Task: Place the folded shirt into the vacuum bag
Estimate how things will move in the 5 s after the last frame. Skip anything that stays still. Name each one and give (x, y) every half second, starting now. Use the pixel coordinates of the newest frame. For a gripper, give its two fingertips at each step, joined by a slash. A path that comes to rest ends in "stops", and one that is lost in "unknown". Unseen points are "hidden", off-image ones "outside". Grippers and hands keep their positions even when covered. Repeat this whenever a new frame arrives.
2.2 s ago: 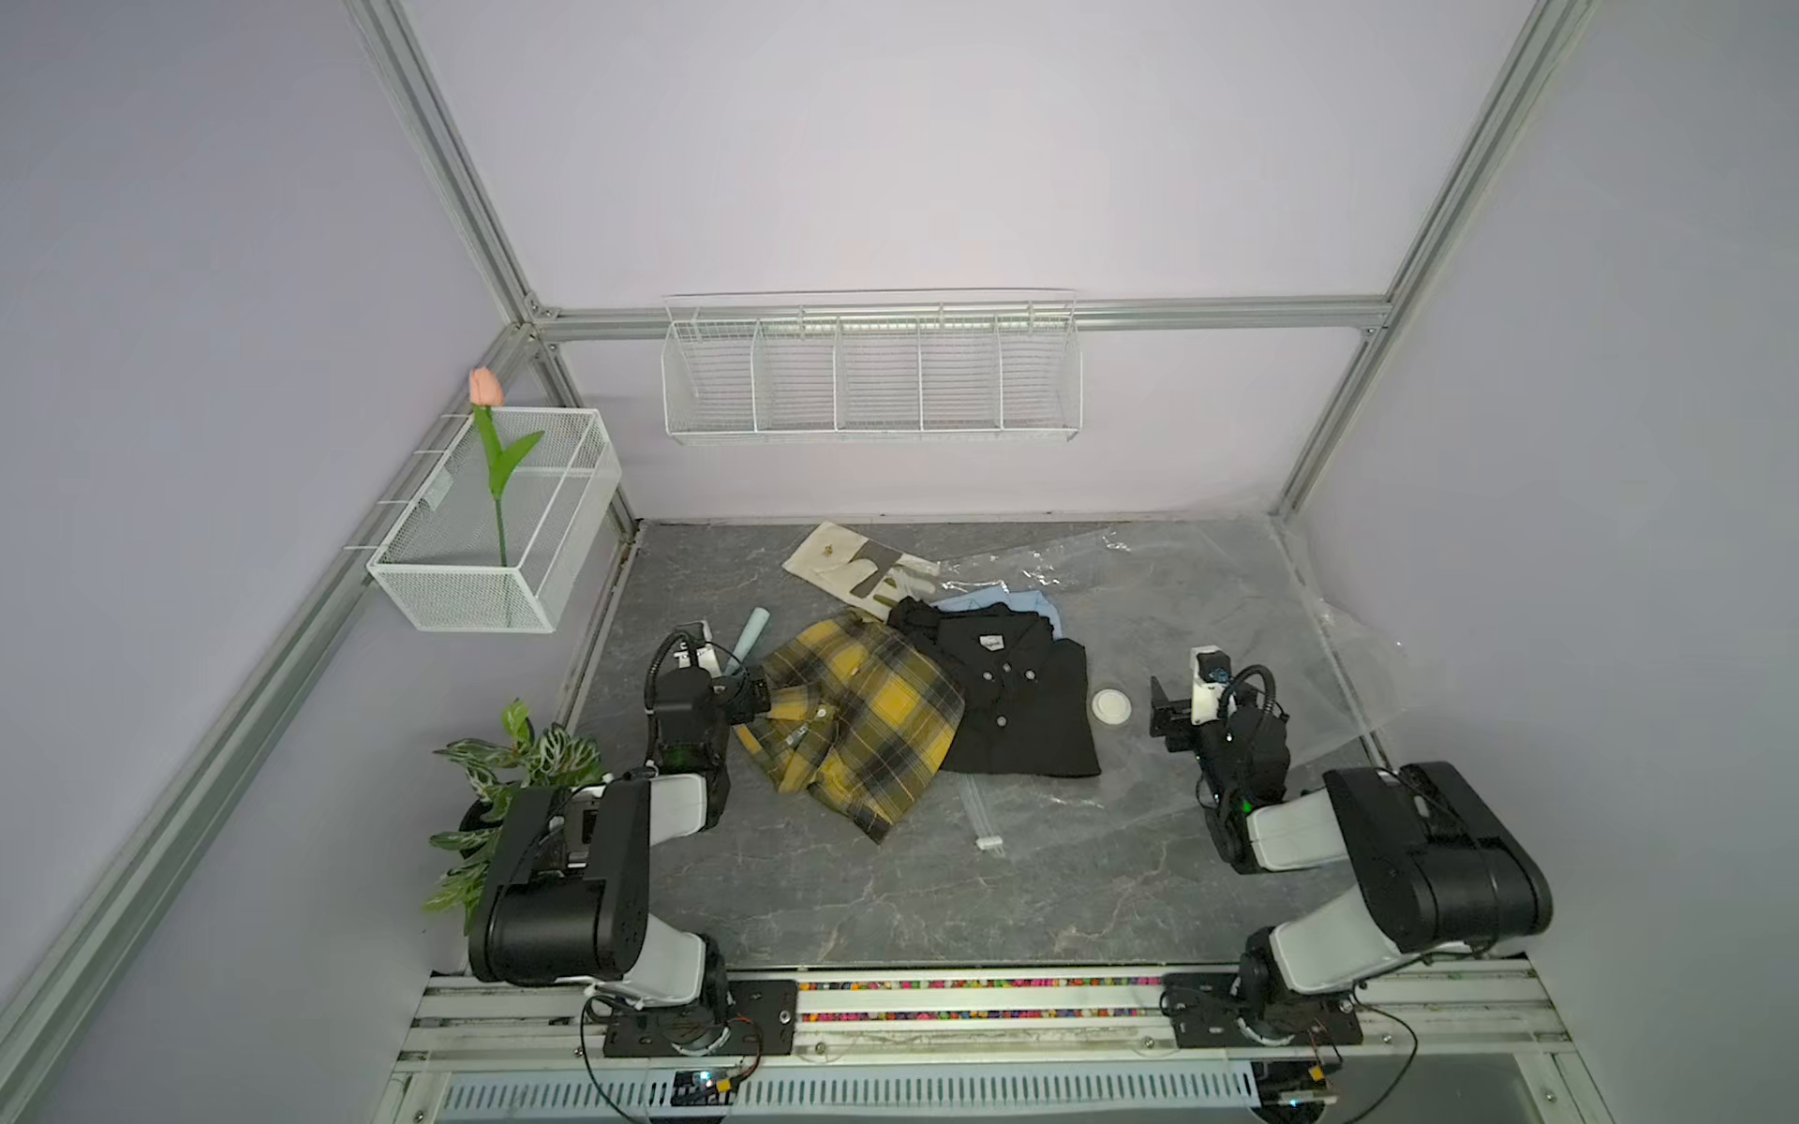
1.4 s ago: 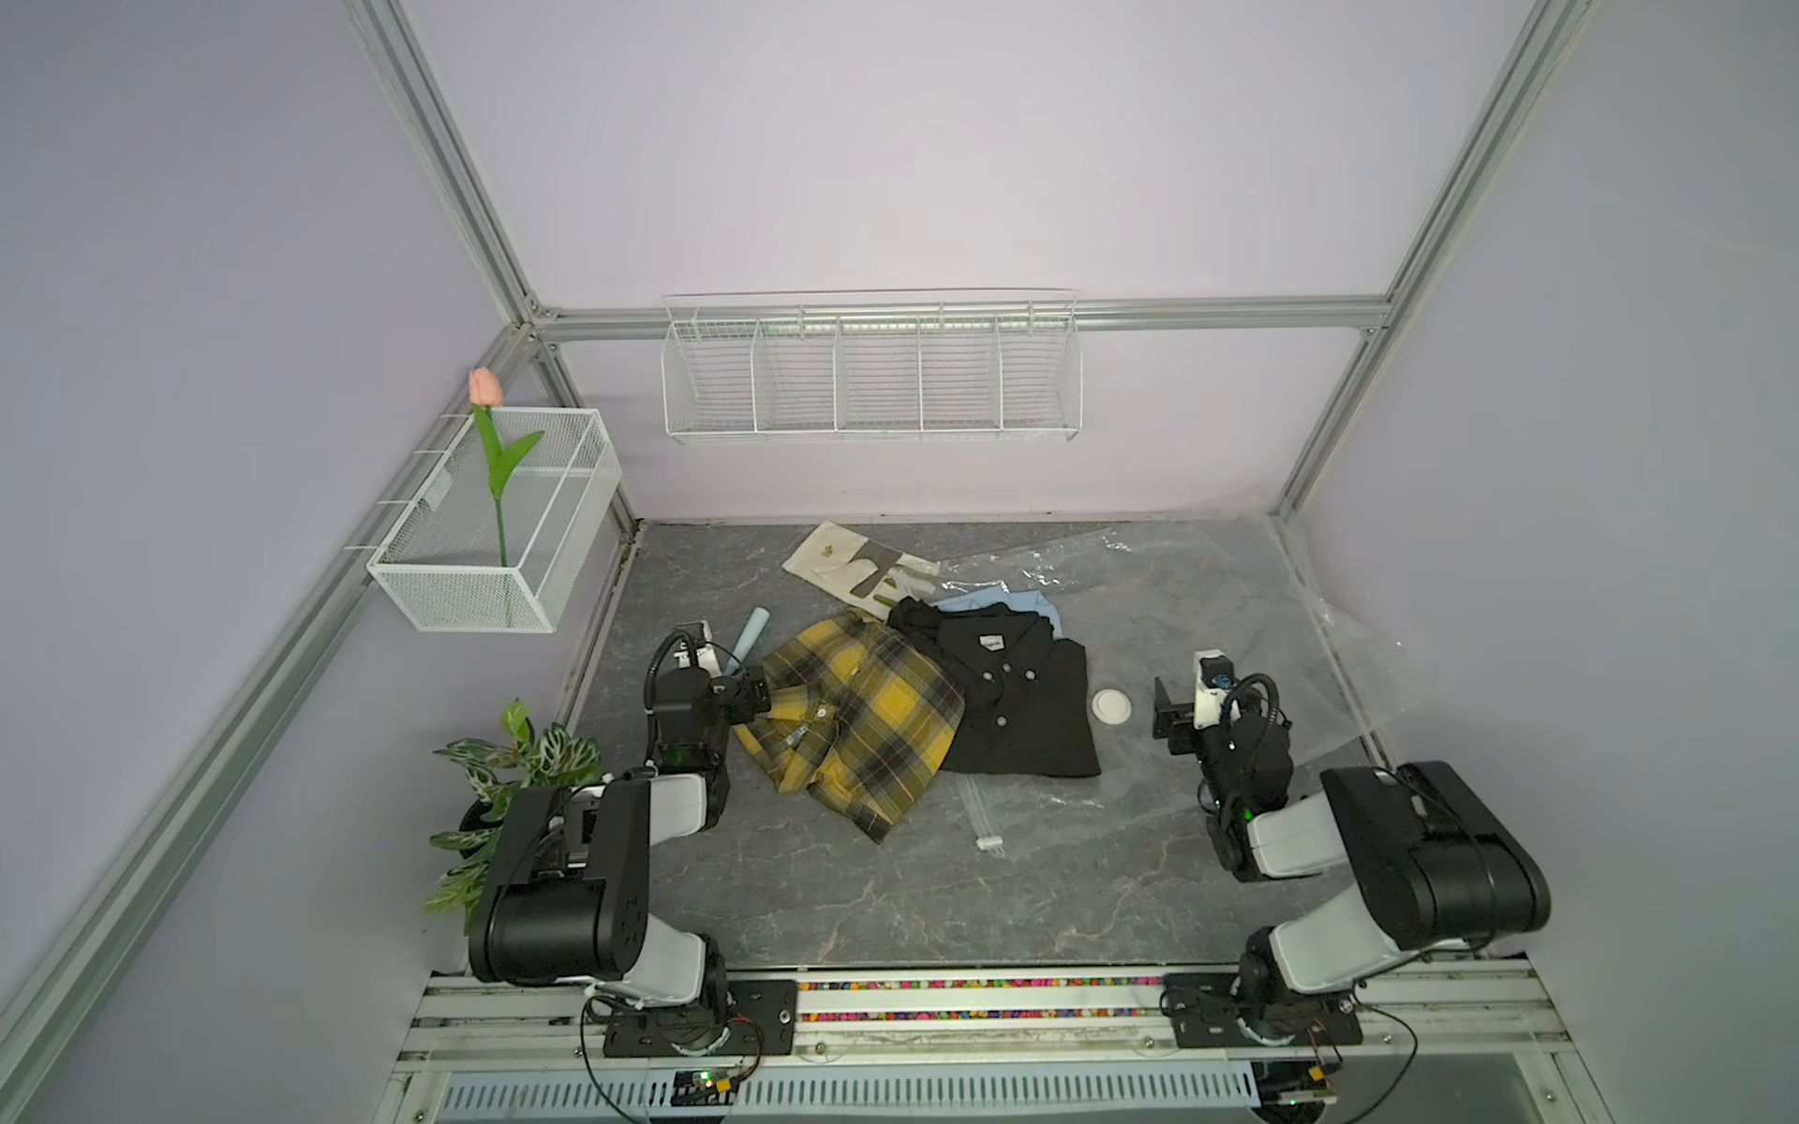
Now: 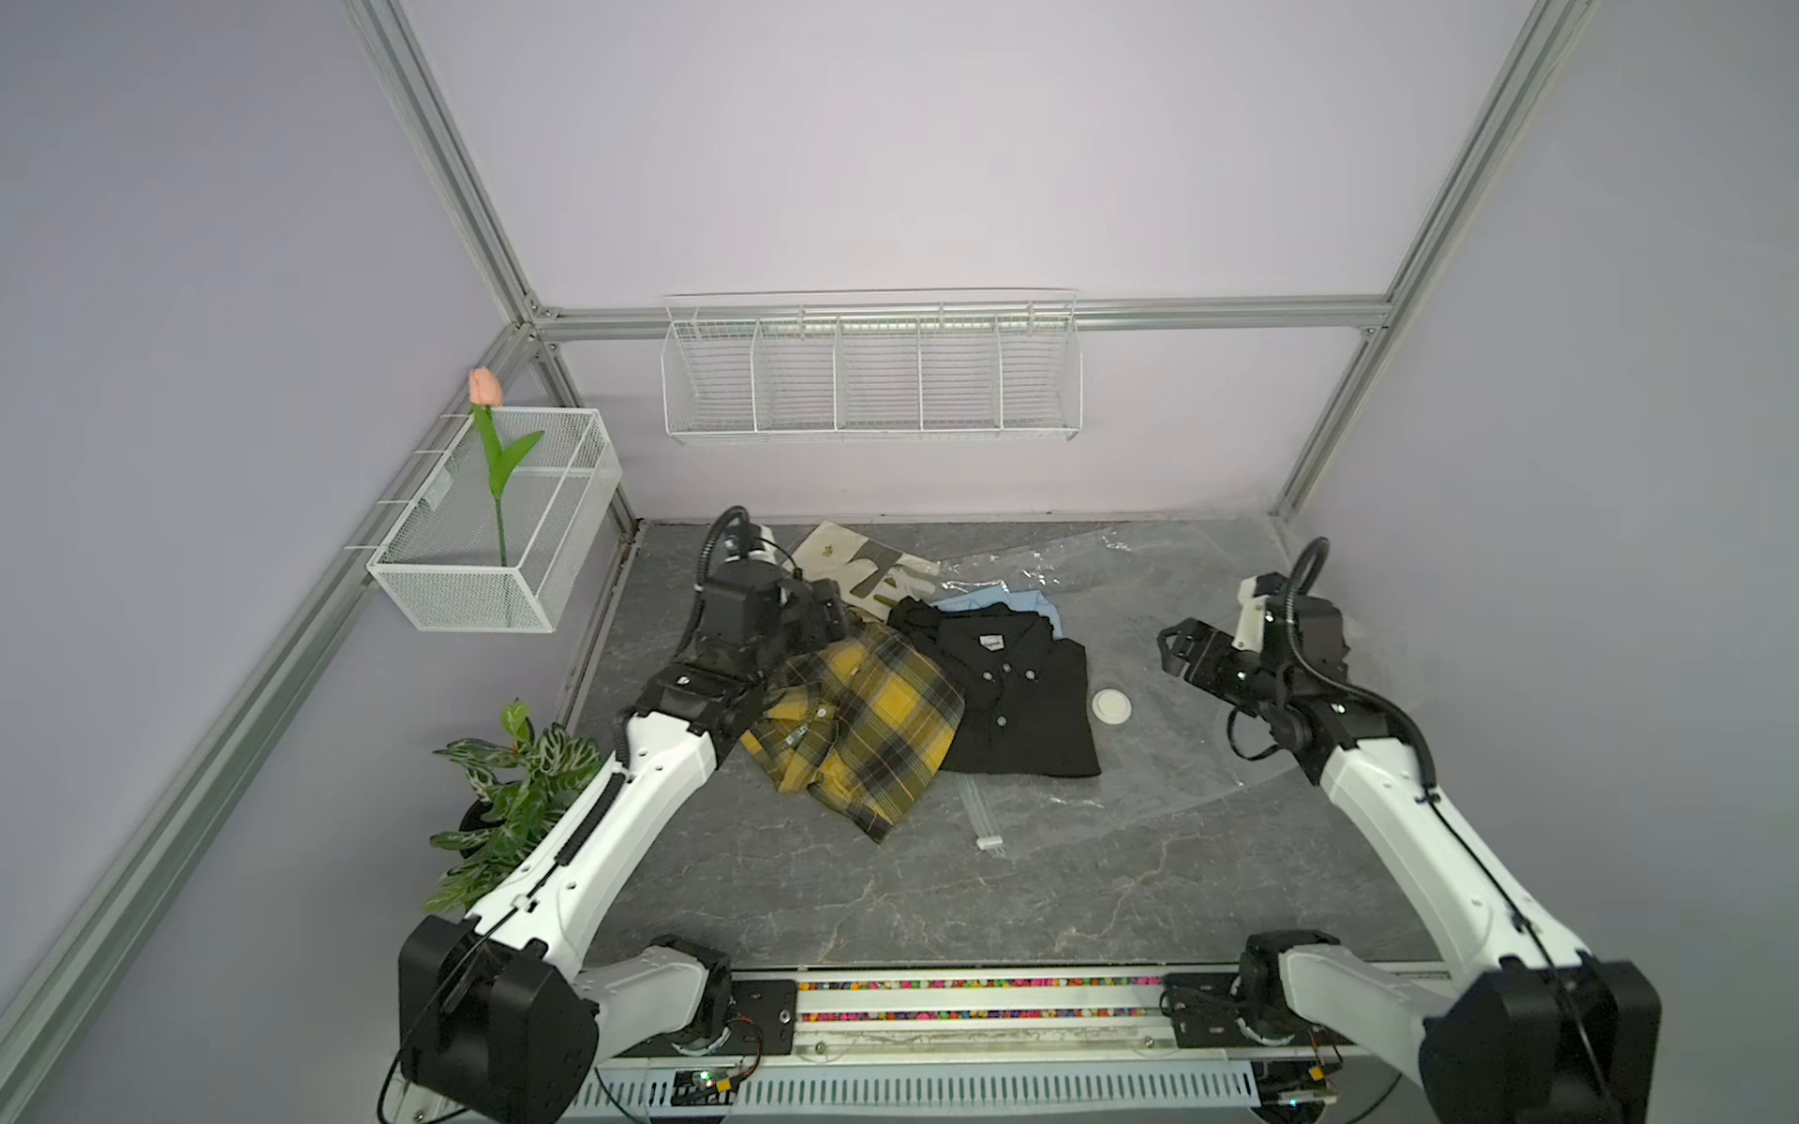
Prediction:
black button-up shirt: (1003, 691) (1003, 691) (990, 696) (950, 708) (902, 720) (897, 722) (891, 717) (831, 700) (799, 693) stops
clear plastic vacuum bag: (1138, 677) (1138, 677) (1126, 678) (1089, 677) (1046, 672) (1046, 672) (1043, 670) (1070, 684) (1092, 694) stops
yellow plaid shirt: (849, 719) (849, 719) (834, 727) (790, 750) (738, 775) (727, 773) (720, 773) (680, 764) (658, 759) stops
light blue shirt: (995, 655) (995, 655) (980, 658) (938, 667) (891, 677) (888, 677) (883, 674) (825, 663) (792, 658) stops
light teal trowel: hidden (725, 666) (724, 668) (706, 673) (669, 677) (669, 677) (666, 677) (614, 682) (577, 692) stops
robot's left gripper: (769, 603)/(831, 587) (879, 610)/(940, 608) (941, 642)/(989, 645) (822, 689)/(869, 680) (827, 672)/(875, 661) (906, 709)/(972, 719) (915, 723)/(975, 742) (836, 697)/(899, 705) (851, 678)/(915, 687) (892, 634)/(958, 644) (911, 618)/(974, 628)
robot's right gripper: (1163, 635)/(1214, 660) (1157, 648)/(1225, 649) (1116, 661)/(1184, 664) (1076, 687)/(1143, 691) (1038, 722)/(1090, 735) (1100, 754)/(1158, 789) (1091, 736)/(1119, 772) (1168, 751)/(1170, 753) (1218, 712)/(1254, 728) (1144, 786)/(1193, 820) (1144, 799)/(1155, 807)

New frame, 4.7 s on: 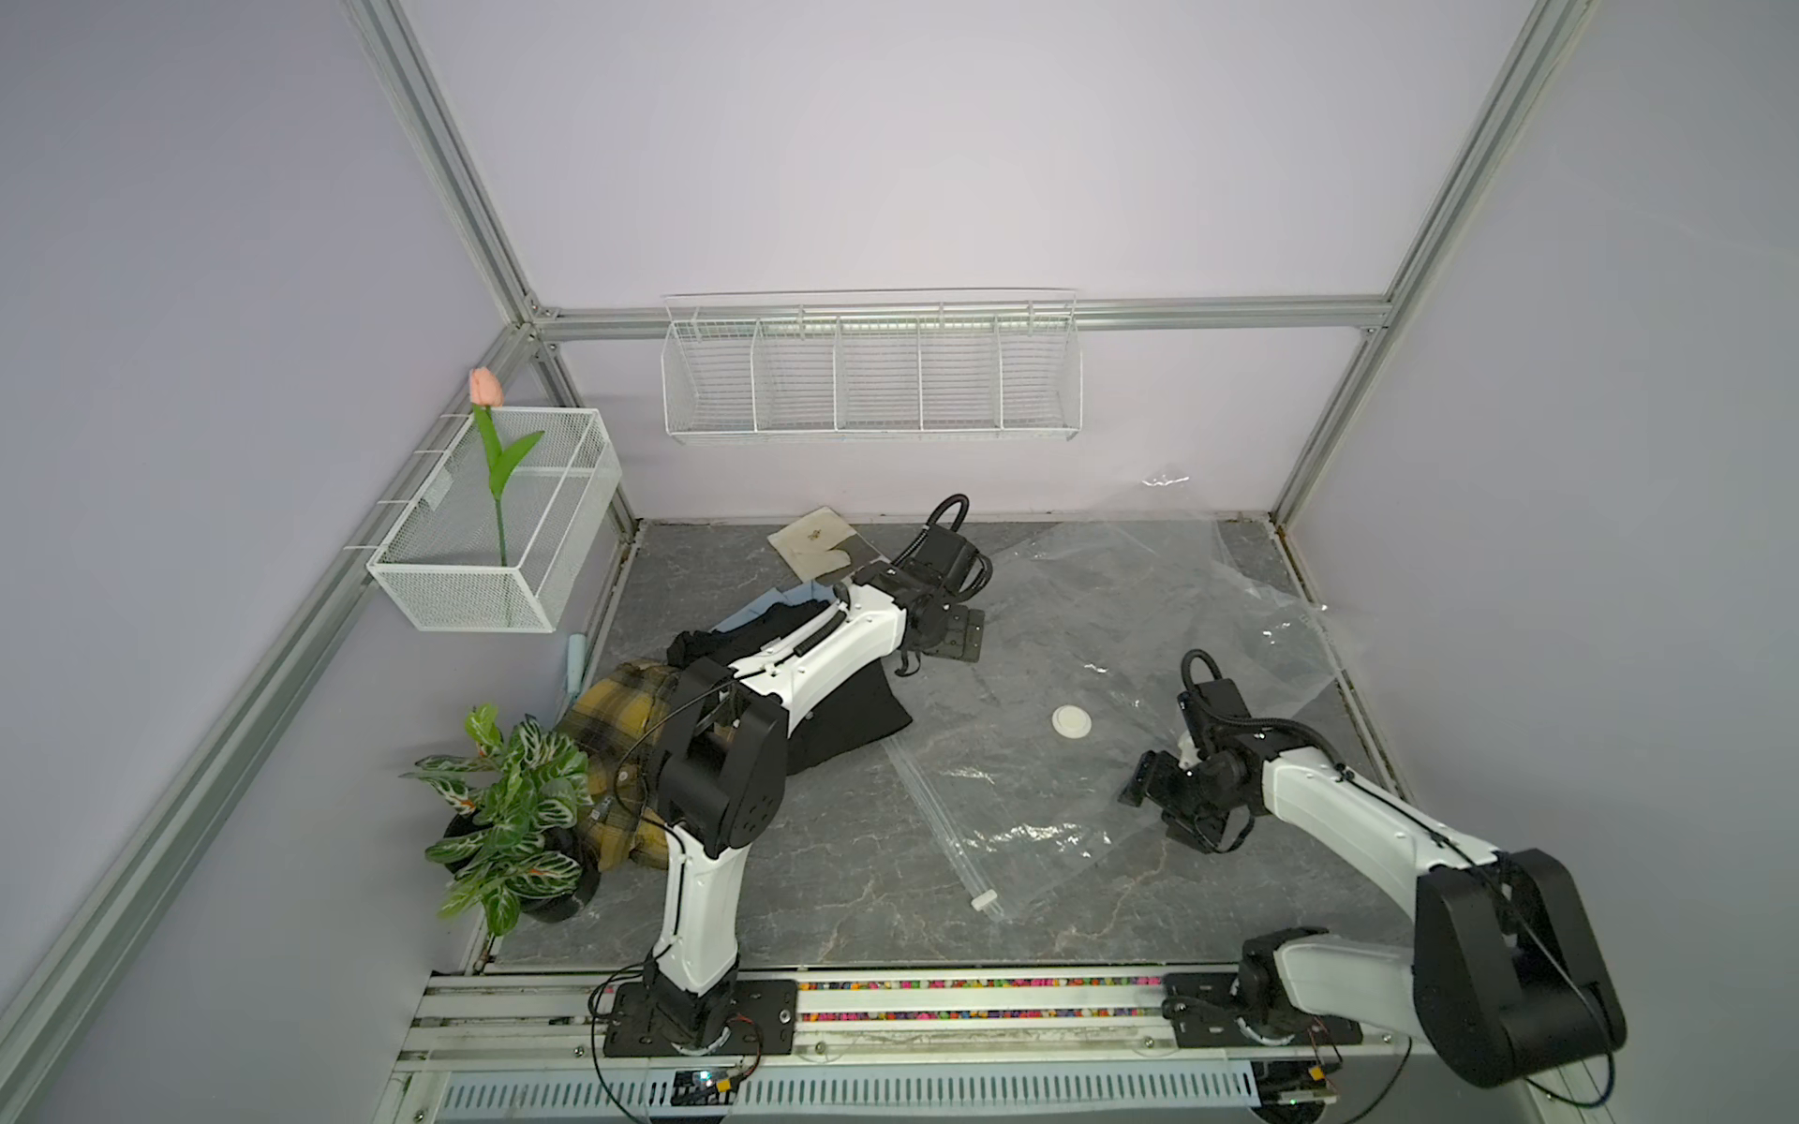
clear plastic vacuum bag: (1093, 694) (1107, 691) (1126, 680) (1137, 672) (1136, 674) (1133, 674) (1134, 675) (1150, 687) (1167, 691) stops
robot's left gripper: (903, 634)/(969, 642) (903, 612)/(966, 621) (923, 634)/(982, 640) (967, 699)/(1028, 702) (988, 734)/(1053, 743) (900, 613)/(958, 612) (931, 636)/(984, 632) (978, 755)/(1034, 756) (966, 753)/(1025, 755) (849, 696)/(920, 699) (849, 725)/(902, 732)
robot's right gripper: (1122, 799)/(1167, 831) (1188, 784)/(1190, 785) (1229, 762)/(1232, 763) (1223, 701)/(1230, 702) (1226, 704)/(1232, 705) (1222, 711)/(1228, 712) (1220, 708)/(1226, 709) (1218, 703)/(1226, 704) (1201, 659)/(1236, 662) (1153, 670)/(1204, 673) (1111, 689)/(1159, 693)

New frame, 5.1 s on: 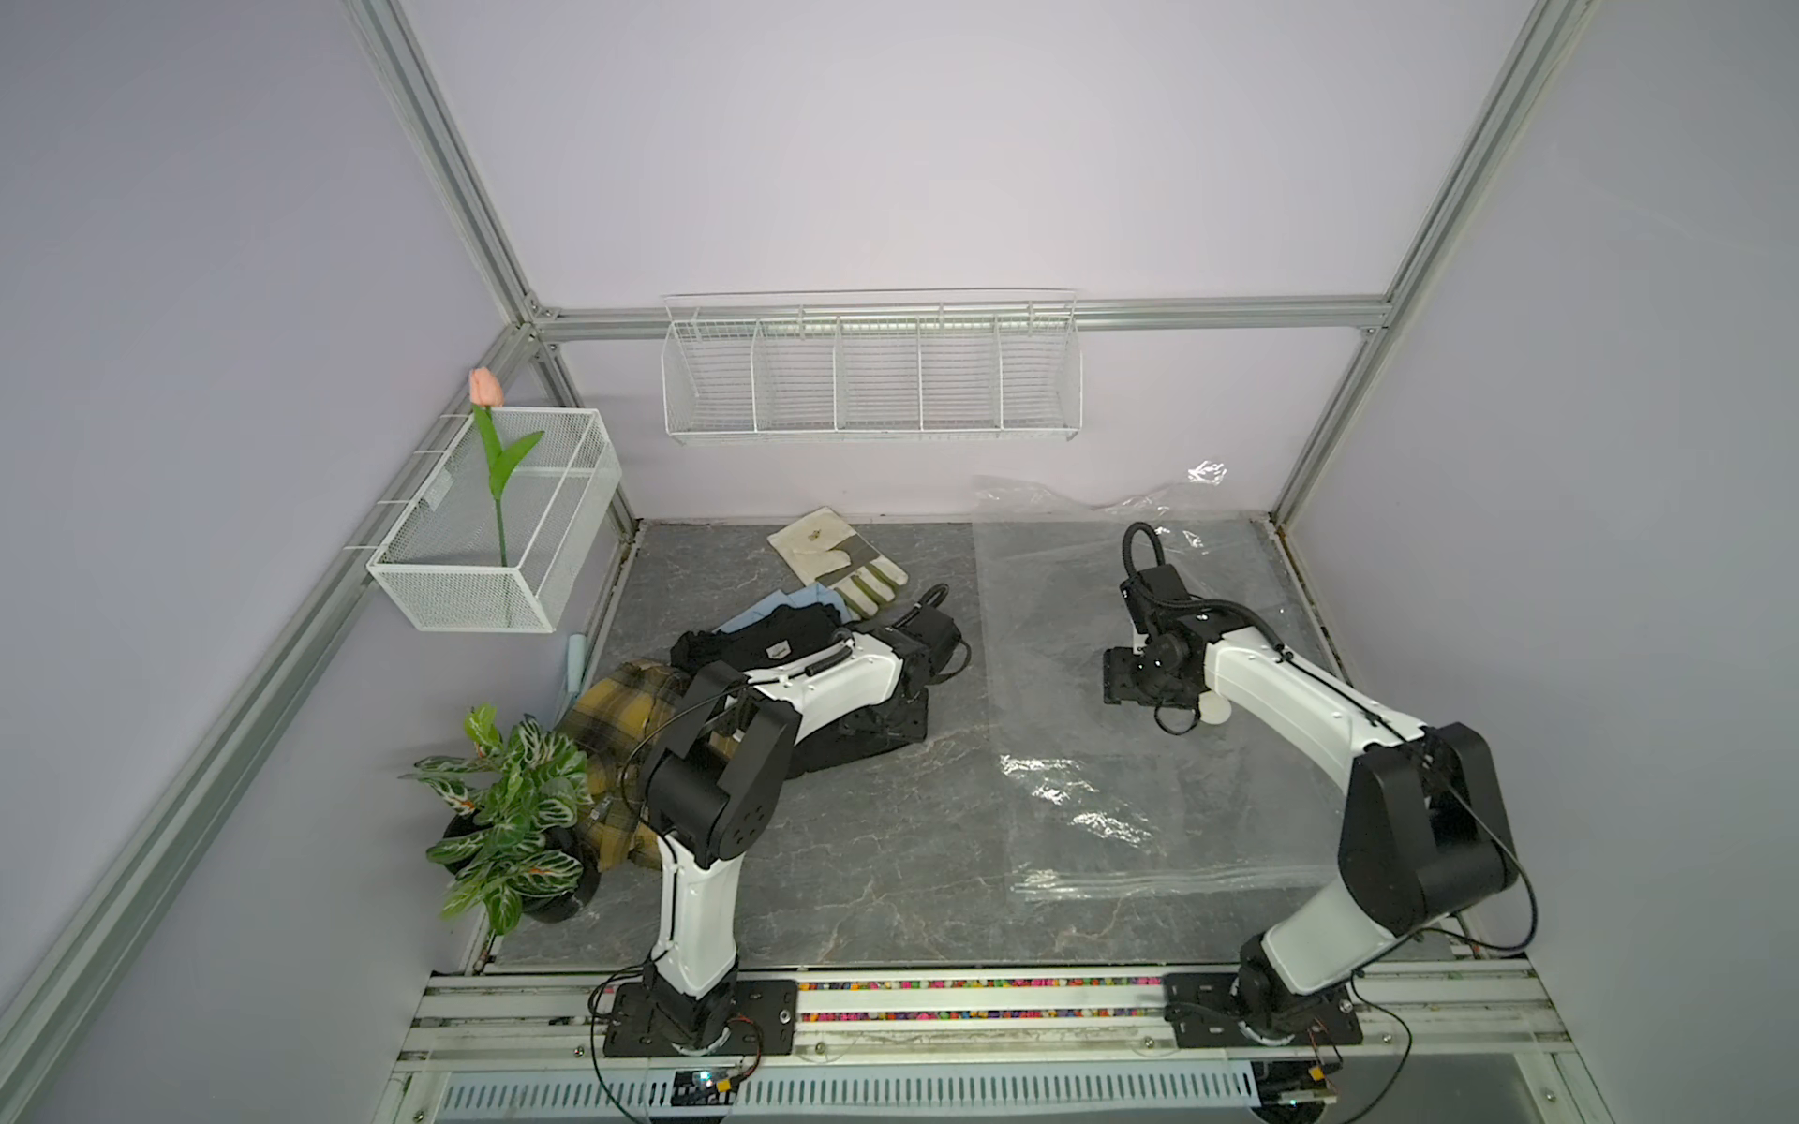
black button-up shirt: (807, 694) (810, 694) (843, 702) (934, 711) (967, 728) (966, 733) (963, 733) stops
yellow plaid shirt: (661, 759) (666, 759) (692, 773) stops
robot's left gripper: (855, 725)/(902, 731) (880, 716)/(885, 717) (923, 678)/(928, 678) (1014, 685)/(1018, 686) (1064, 732)/(1070, 733) (968, 664)/(1041, 681) (862, 663)/(933, 663) (825, 683)/(890, 670) (843, 727)/(902, 712) (859, 720)/(914, 706) (859, 687)/(914, 673)
robot's right gripper: (1110, 688)/(1158, 692) (1105, 694)/(1149, 700) (1097, 701)/(1137, 708) (1076, 735)/(1110, 746) (1064, 720)/(1095, 732) (1065, 725)/(1102, 737) (1031, 732)/(1077, 748) (1029, 739)/(1073, 756) (1008, 697)/(1052, 715) (990, 740)/(1019, 748) (1006, 680)/(1008, 681)

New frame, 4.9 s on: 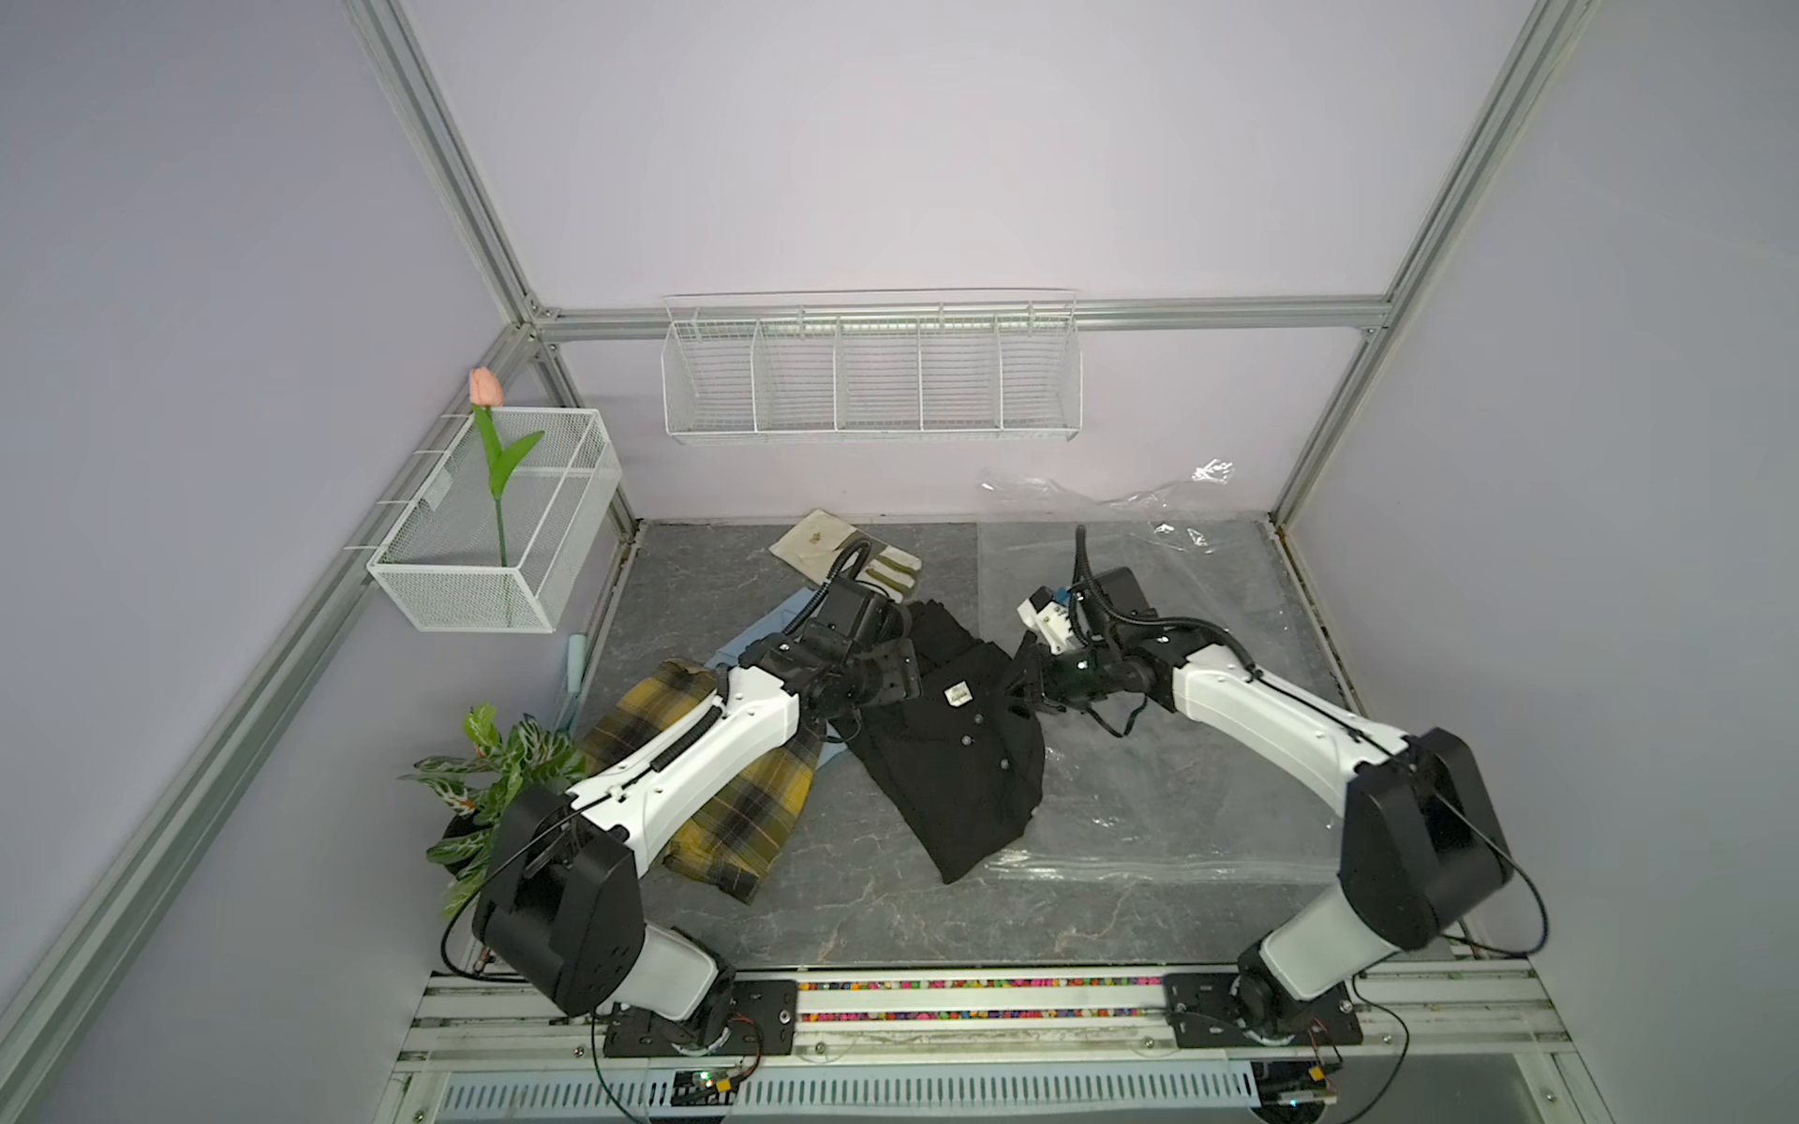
black button-up shirt: (947, 733) (968, 736) (973, 736) (973, 734) (982, 727) (985, 716) (982, 715) (977, 720) (982, 722) stops
robot's left gripper: (860, 688)/(915, 674) (861, 681)/(916, 668) (867, 706)/(922, 692) (899, 762)/(949, 748) (923, 757)/(948, 750) (959, 704)/(973, 702) (946, 695)/(966, 693) (924, 674)/(967, 670) (890, 689)/(943, 681) (900, 730)/(950, 715) (919, 732)/(954, 719)
robot's right gripper: (996, 696)/(997, 697) (1067, 723)/(1069, 724) (1066, 736)/(1070, 740) (1059, 723)/(1065, 728) (1059, 721)/(1065, 725) (1065, 709)/(1070, 713) (1062, 715)/(1067, 720) (1062, 714)/(1068, 718) (1062, 730)/(1081, 741) (1061, 679)/(1108, 691) (1041, 677)/(1079, 684)

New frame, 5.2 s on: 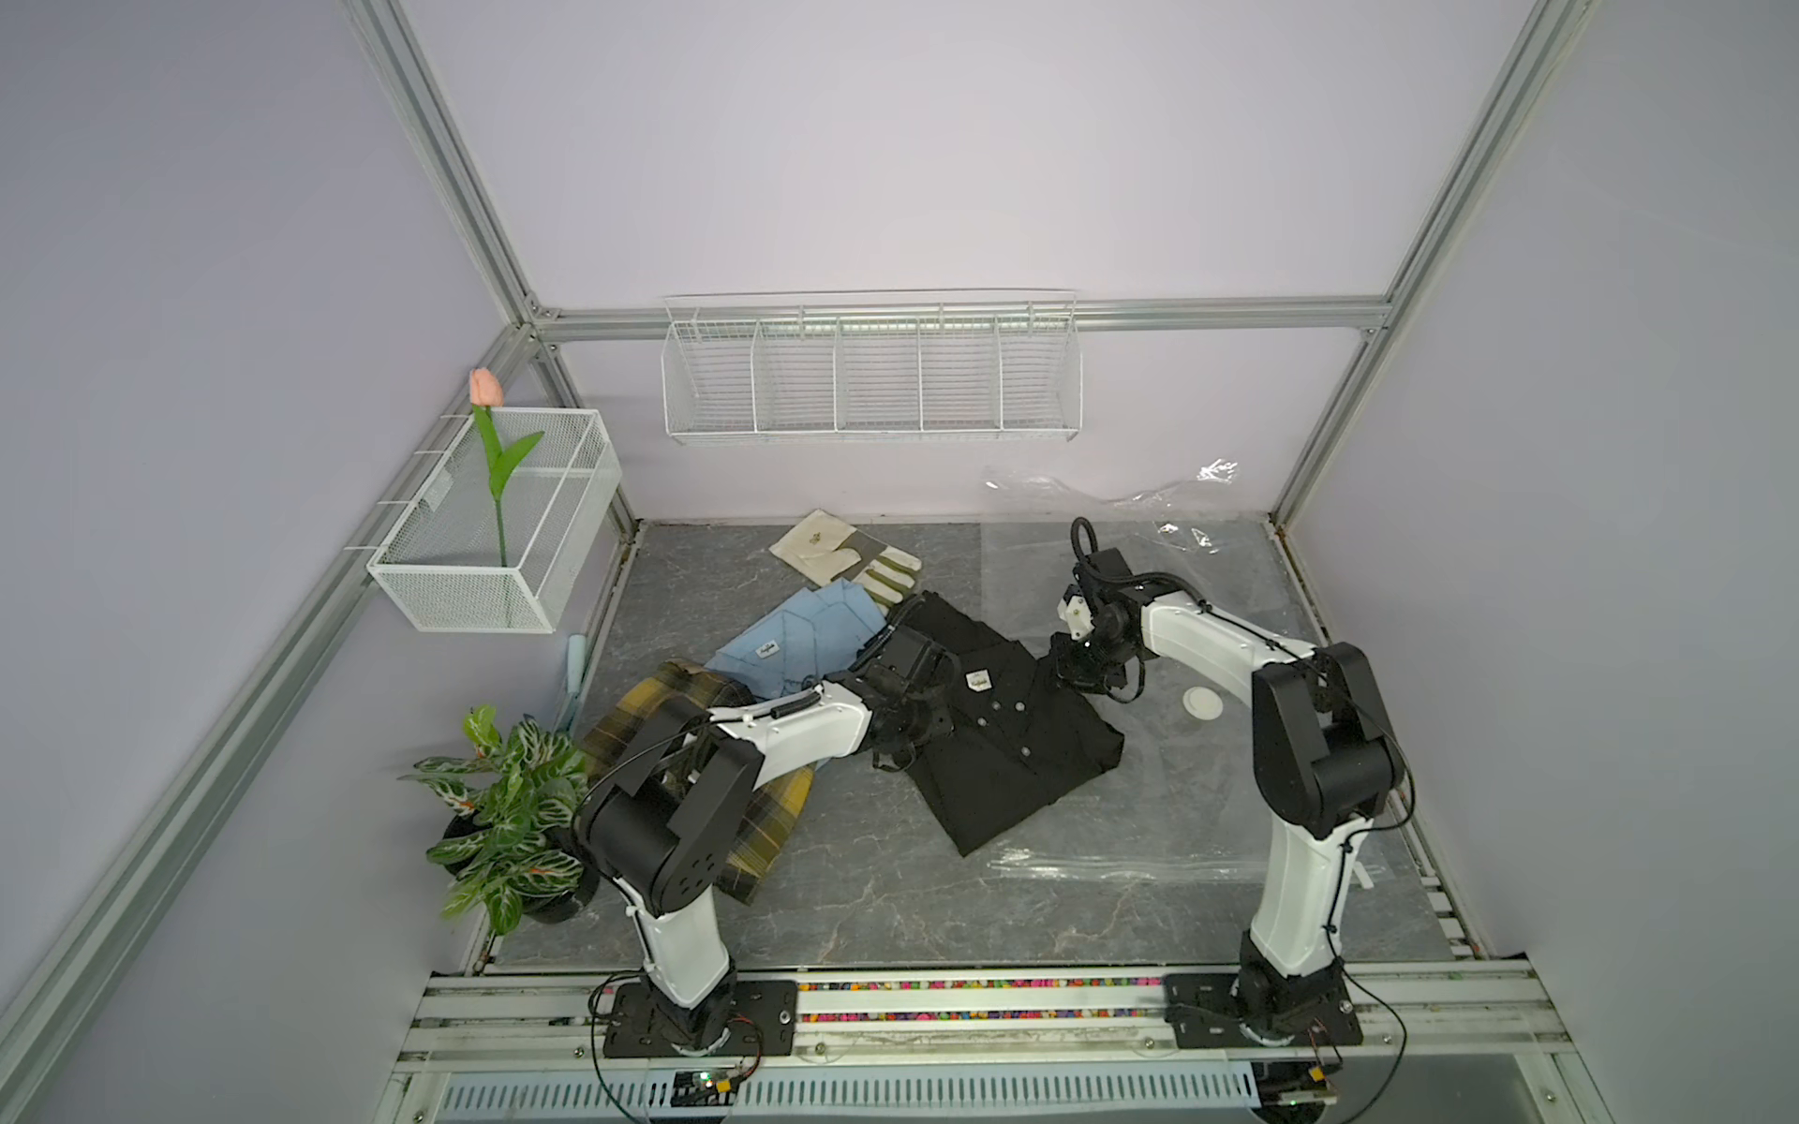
black button-up shirt: (992, 722) (992, 653) (1030, 564) (1074, 506) (1068, 708) (1062, 745) stops
robot's left gripper: (929, 728)/(947, 721) (949, 629)/(950, 629) (1006, 382)/(1007, 382) (1023, 428)/(1023, 429) (1018, 693)/(1019, 693) (1009, 745)/(1010, 745) (960, 780)/(980, 778) (917, 621)/(959, 612) (944, 634)/(974, 627) (973, 627)/(974, 627) (981, 643)/(982, 643)
robot's right gripper: (1045, 684)/(1065, 686) (1091, 614)/(1093, 615) (1176, 406)/(1177, 407) (1180, 431)/(1181, 432) (1145, 671)/(1146, 672) (1137, 749)/(1138, 750) (1136, 777)/(1162, 796) (1119, 635)/(1157, 653) (1087, 603)/(1119, 615) (1093, 606)/(1099, 607) (1130, 656)/(1135, 657)

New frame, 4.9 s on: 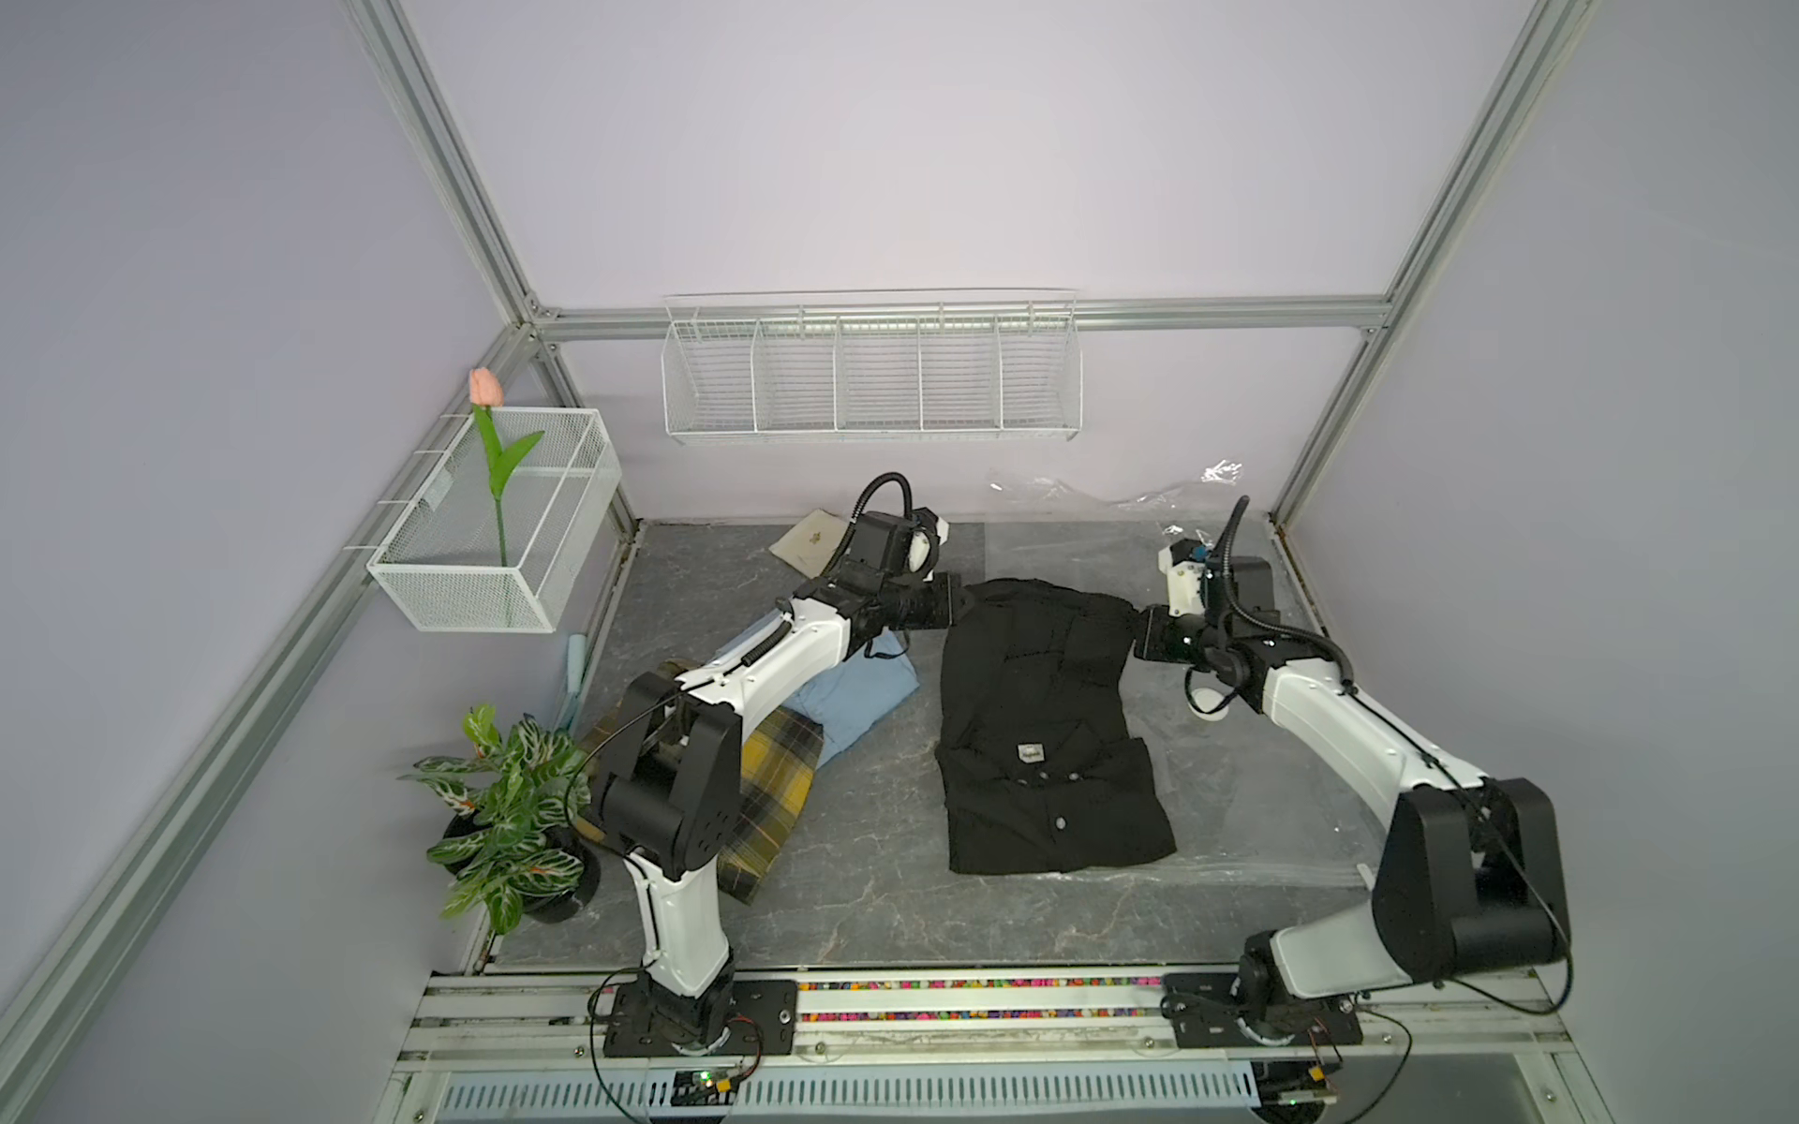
black button-up shirt: (1048, 736) (1049, 773) (1043, 778) (1046, 777) (1046, 756) (1037, 756) (1032, 762) (1032, 760) (1035, 754) stops
robot's left gripper: (973, 605)/(973, 605) (943, 741)/(954, 741) (928, 793)/(969, 788) (971, 797)/(976, 796) (970, 751)/(973, 752) (926, 752)/(938, 751) (945, 706)/(980, 705) (1029, 760)/(1058, 760) (1019, 738)/(1047, 738) (1017, 744)/(1043, 743) (969, 763)/(987, 763)
robot's right gripper: (1128, 624)/(1131, 624) (1123, 719)/(1146, 724) (1119, 755)/(1158, 768) (1127, 767)/(1129, 768) (1134, 688)/(1135, 688) (1098, 673)/(1117, 680) (1102, 708)/(1143, 723) (1074, 734)/(1111, 748) (1089, 740)/(1091, 741) (1067, 718)/(1071, 717) (1072, 708)/(1076, 707)

